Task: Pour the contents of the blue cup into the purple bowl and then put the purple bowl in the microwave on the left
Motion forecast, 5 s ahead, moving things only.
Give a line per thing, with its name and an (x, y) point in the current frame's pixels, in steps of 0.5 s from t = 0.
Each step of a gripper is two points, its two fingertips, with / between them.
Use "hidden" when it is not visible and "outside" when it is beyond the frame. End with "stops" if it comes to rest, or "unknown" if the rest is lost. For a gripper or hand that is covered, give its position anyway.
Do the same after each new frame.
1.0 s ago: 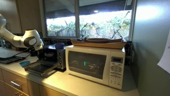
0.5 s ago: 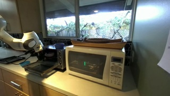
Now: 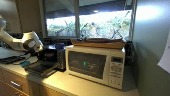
gripper: (44, 61)/(48, 56) (44, 61)/(48, 55) (45, 61)/(48, 55) (46, 61)/(48, 55) (47, 60)/(48, 55) (48, 59)/(48, 54) (49, 57)/(48, 52) (50, 56)/(47, 51) (49, 55)/(45, 52) (48, 55)/(44, 52) (47, 54)/(42, 51)

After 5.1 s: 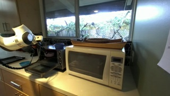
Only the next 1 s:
gripper: (47, 53)/(42, 51) (45, 49)/(40, 47) (41, 45)/(34, 43)

